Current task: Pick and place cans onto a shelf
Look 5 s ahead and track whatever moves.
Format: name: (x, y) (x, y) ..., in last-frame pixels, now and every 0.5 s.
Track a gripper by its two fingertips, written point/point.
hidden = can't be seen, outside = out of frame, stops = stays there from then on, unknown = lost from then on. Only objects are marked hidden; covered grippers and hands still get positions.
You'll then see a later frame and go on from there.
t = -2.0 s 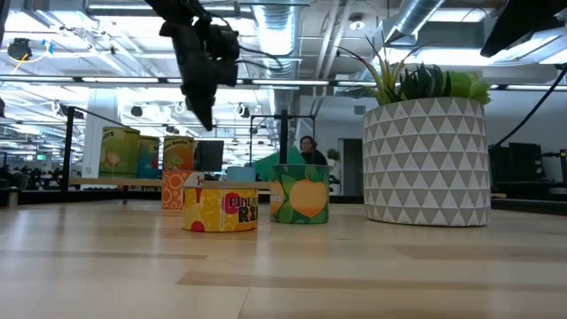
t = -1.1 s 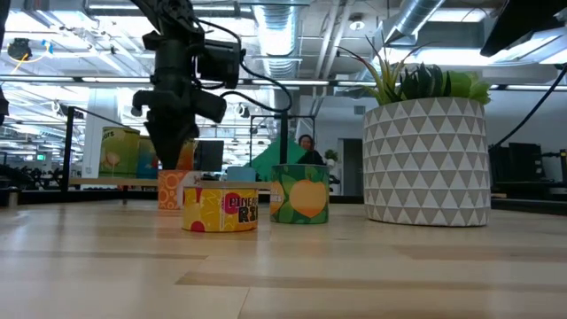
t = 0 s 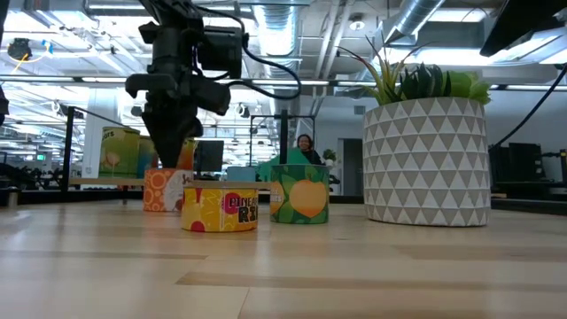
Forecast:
orange patterned can: (168, 190) (168, 190) (168, 190) (168, 190) (169, 190) (176, 181) (202, 148) (205, 158) (208, 167) stops
robot's left gripper: (172, 170)/(170, 169) (170, 166)/(168, 165) (172, 167)/(169, 167) (169, 167)/(167, 167) (163, 178)/(161, 178) (172, 176)/(171, 176) (205, 134)/(205, 134) (209, 141)/(209, 141) (213, 158)/(213, 158) (215, 152)/(215, 152) (217, 159)/(217, 159)

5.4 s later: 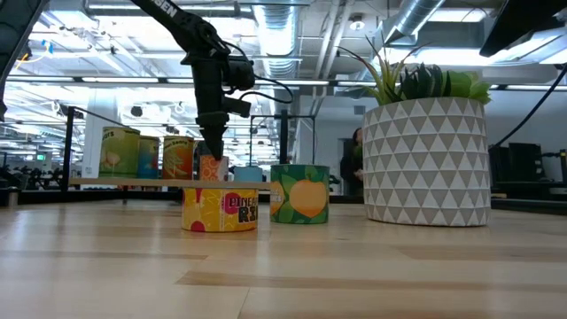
robot's left gripper: (218, 159)/(218, 159) (218, 159)/(218, 159) (217, 159)/(217, 159) (215, 159)/(215, 159) (219, 157)/(219, 159) (207, 132)/(211, 132) (201, 116)/(201, 109) (292, 110)/(290, 106) (288, 171)/(286, 172) (289, 161)/(290, 159) (288, 163)/(289, 162)
robot's right gripper: (487, 60)/(486, 60) (486, 60)/(486, 60) (486, 60)/(486, 59) (486, 60)/(486, 59) (486, 60)/(486, 59) (486, 60)/(486, 59) (483, 57)/(482, 57) (511, 56)/(509, 56) (522, 53)/(520, 53) stops

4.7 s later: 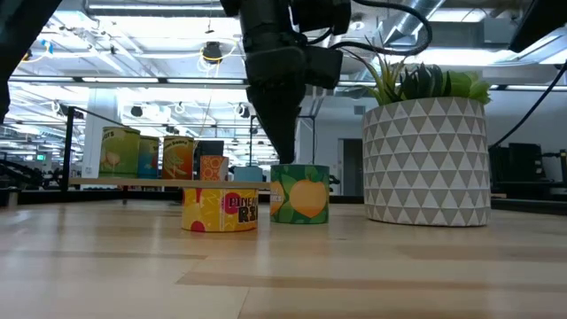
green peach can: (299, 194) (299, 194) (299, 194) (292, 194) (273, 166) (242, 135) (211, 124) (208, 145) (208, 159) (206, 165) (202, 166)
robot's left gripper: (289, 163)/(289, 162) (292, 162)/(293, 161) (287, 175)/(289, 174) (289, 179)/(289, 179) (282, 153)/(282, 153) (248, 107)/(248, 107) (213, 105)/(213, 105) (199, 137)/(199, 137) (209, 144)/(209, 144) stops
robot's right gripper: (519, 54)/(518, 54) (519, 54)/(518, 54) (518, 54)/(517, 54) (518, 54)/(517, 54) (518, 54)/(516, 54) (517, 54)/(515, 54) (523, 62)/(522, 62) stops

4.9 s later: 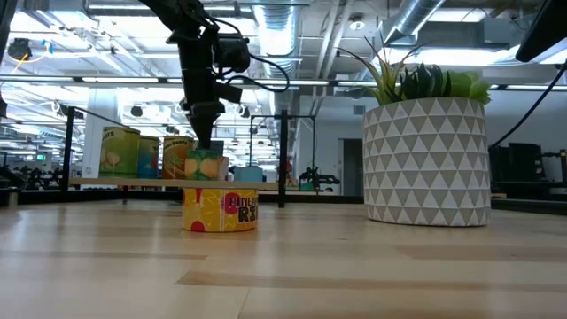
yellow pineapple rings can: (220, 210) (220, 210) (220, 210) (220, 210) (220, 210) (217, 211) (215, 211) (215, 211) (215, 211) (213, 200) (240, 194)
robot's left gripper: (206, 146)/(207, 147) (241, 131)/(242, 129) (232, 139)/(230, 137) (237, 176)/(235, 173) (231, 181)/(229, 179) (225, 190)/(223, 188) (226, 187)/(224, 185) (236, 166)/(235, 164) (225, 173)/(224, 172) (228, 192)/(227, 191) (223, 190)/(222, 189)

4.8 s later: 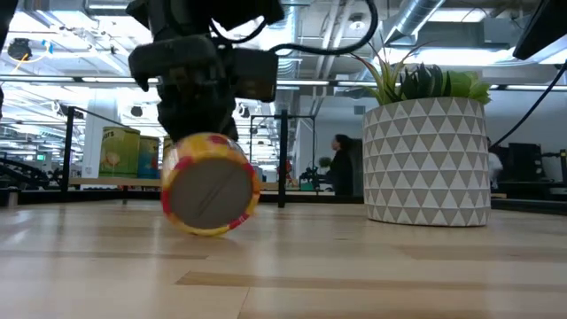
yellow pineapple rings can: (210, 184) (285, 210) (322, 225) (332, 233) (343, 241) (292, 228) (241, 215) (190, 202) (160, 200) (149, 199) (149, 199)
robot's left gripper: (220, 199)/(219, 198) (222, 181)/(221, 181) (261, 111)/(258, 107) (338, 60)/(338, 60) outside (284, 225)/(284, 225) (370, 122)/(370, 122) (265, 198)/(265, 198) (215, 63)/(215, 63) (161, 82)/(161, 82) (155, 121)/(155, 121)
robot's right gripper: (526, 61)/(524, 61) (525, 60)/(523, 60) (526, 60)/(524, 60) outside outside outside outside outside outside (321, 1)/(323, 1) (266, 60)/(267, 61)

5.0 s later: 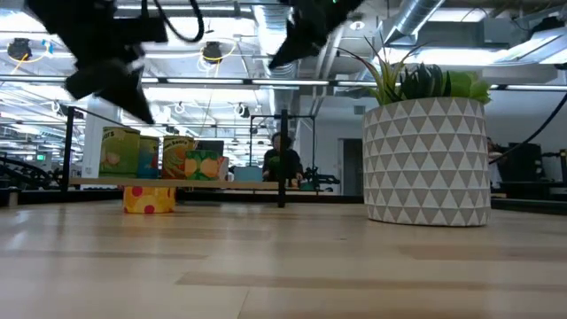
yellow pineapple rings can: (149, 199) (149, 199) (190, 199) (194, 199) (237, 200) stops
robot's left gripper: (155, 121)/(155, 121) (104, 188)/(104, 188) (174, 186)/(174, 186) (158, 179)/(158, 179) (191, 181)/(191, 181) (117, 163)/(117, 163) (117, 154)/(117, 154) (175, 159)/(175, 159) (244, 152)/(244, 152) (256, 138)/(256, 138) (252, 147)/(252, 147)
robot's right gripper: (266, 60)/(267, 61) (294, 90)/(295, 91) (297, 93)/(297, 93) (302, 97)/(303, 97) (303, 97)/(303, 97) (267, 66)/(267, 66) (248, 74)/(248, 75) (356, 51)/(356, 51) (434, 80)/(434, 80) (446, 121)/(447, 121) (453, 129)/(454, 128)

